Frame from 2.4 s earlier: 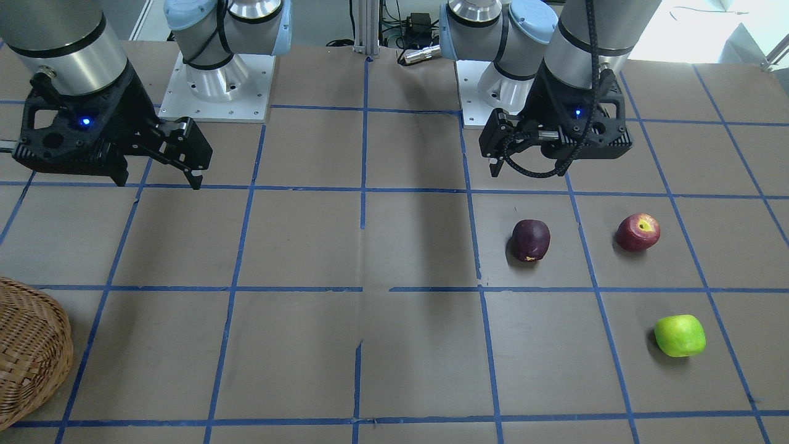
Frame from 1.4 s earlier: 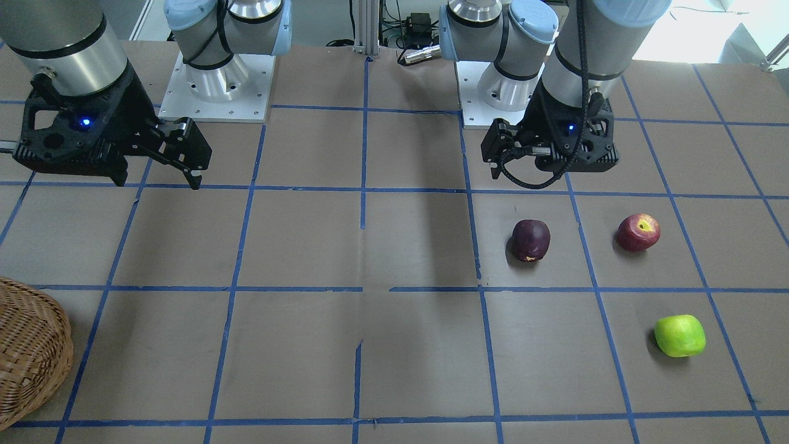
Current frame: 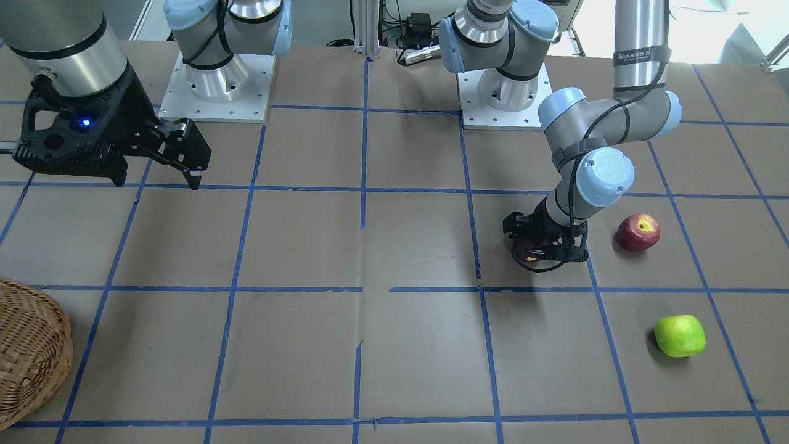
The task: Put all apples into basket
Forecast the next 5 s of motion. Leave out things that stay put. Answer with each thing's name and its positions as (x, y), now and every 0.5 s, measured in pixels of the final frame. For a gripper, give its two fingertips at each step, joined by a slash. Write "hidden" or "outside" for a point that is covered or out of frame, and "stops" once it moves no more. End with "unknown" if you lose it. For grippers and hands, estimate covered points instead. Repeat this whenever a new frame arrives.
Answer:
dark purple apple: (530, 239) (471, 250) (413, 260) (369, 268) (361, 271) (356, 273) hidden hidden hidden (345, 276) hidden
red apple: (637, 232) (637, 232) (637, 232) (637, 232) (637, 232) (637, 232) (637, 232) (637, 232) (637, 232) (634, 234) (600, 244)
robot's left gripper: (550, 237)/(511, 234) (538, 243)/(507, 242) (453, 256)/(419, 260) (381, 257)/(347, 259) (382, 269)/(338, 270) (449, 253)/(402, 255) (590, 244)/(542, 243) (671, 235)/(625, 228) (663, 238)/(621, 231) (649, 237)/(610, 231) (652, 238)/(618, 233)
robot's right gripper: (196, 186)/(127, 183) (196, 186)/(127, 183) (196, 186)/(127, 183) (197, 187)/(128, 185) (197, 187)/(129, 186) (223, 206)/(159, 206) (335, 253)/(283, 255) (382, 276)/(337, 276) (378, 273)/(337, 273) (356, 280)/(320, 279) (220, 300)/(177, 295)

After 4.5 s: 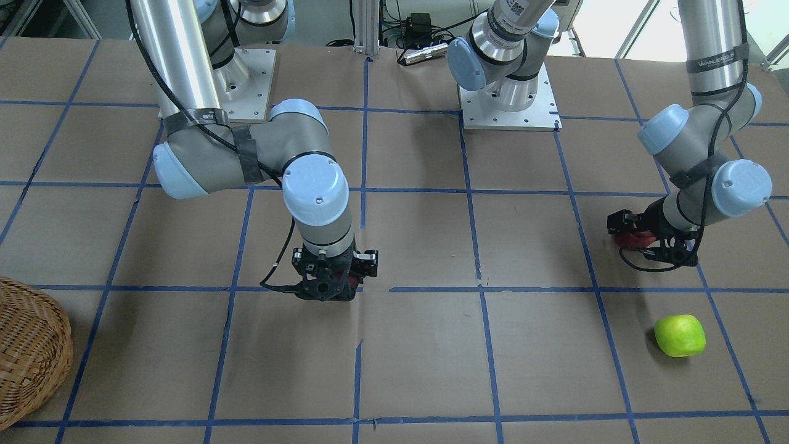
red apple: (636, 233) (602, 243) (568, 253) (480, 259) (376, 263) (372, 268) (367, 273) (364, 277) (364, 277) (364, 277) (272, 296)
green apple: (679, 335) (679, 335) (679, 335) (679, 335) (679, 335) (679, 335) (679, 335) (680, 336) (681, 336) (683, 336) (649, 327)
robot's left gripper: (649, 237)/(611, 231) (652, 238)/(619, 233) (601, 252)/(565, 252) (469, 265)/(434, 273) (388, 262)/(354, 268) (392, 271)/(348, 279) (483, 281)/(437, 295) (636, 303)/(589, 309) (706, 341)/(659, 336) (704, 339)/(658, 331) (694, 332)/(654, 325)
robot's right gripper: (359, 280)/(323, 279) (232, 299)/(190, 294) (33, 317)/outside outside outside outside (131, 332)/(64, 338) (322, 309)/(269, 310) (383, 288)/(337, 289) (385, 280)/(343, 280) (366, 293)/(326, 293)

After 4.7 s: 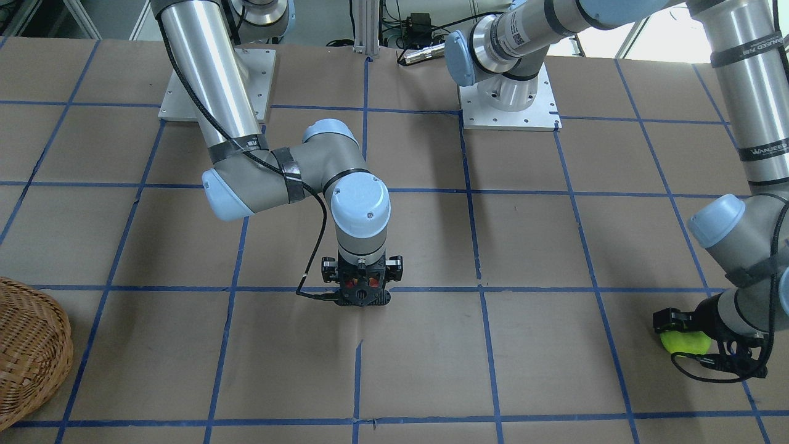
red apple: (364, 277) (186, 313) (27, 344) hidden hidden hidden hidden hidden hidden hidden hidden
green apple: (684, 337) (616, 317) (544, 299) (438, 291) (396, 287) (359, 283) (358, 282) (358, 283) (359, 285) (357, 288) (315, 305)
robot's left gripper: (701, 335)/(656, 328) (674, 322)/(635, 316) (551, 289)/(513, 291) (417, 280)/(379, 286) (380, 268)/(337, 274) (387, 240)/(342, 246) (446, 176)/(396, 181) (529, 145)/(476, 150) (553, 144)/(498, 146) (565, 150)/(507, 153) (569, 173)/(510, 176)
robot's right gripper: (380, 284)/(344, 284) (301, 308)/(257, 309) (51, 340)/outside outside outside (33, 328)/outside (221, 312)/(165, 317) (351, 298)/(301, 296) (386, 290)/(340, 286) (384, 278)/(341, 276) (377, 292)/(336, 290)

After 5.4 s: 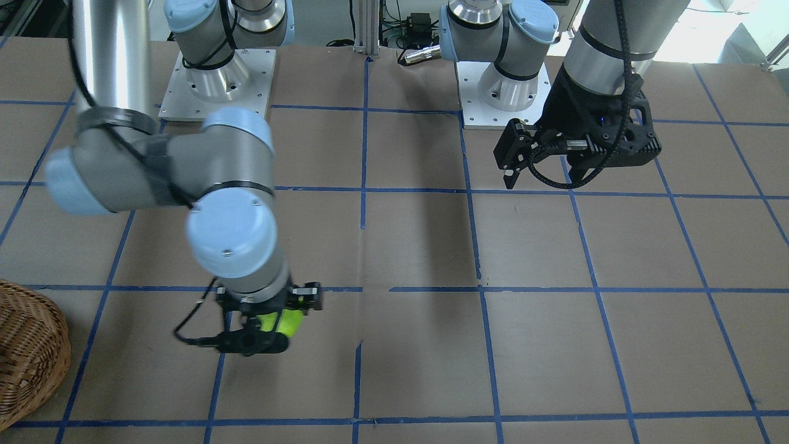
green apple: (280, 319) (132, 335) (2, 350) (17, 359) (2, 365) (0, 391) stops
robot's right gripper: (304, 310)/(256, 310) (63, 325)/outside (5, 345)/outside (10, 349)/outside (19, 334)/outside (60, 317)/outside (203, 235)/(137, 241) (221, 231)/(158, 233) (218, 233)/(154, 235) stops

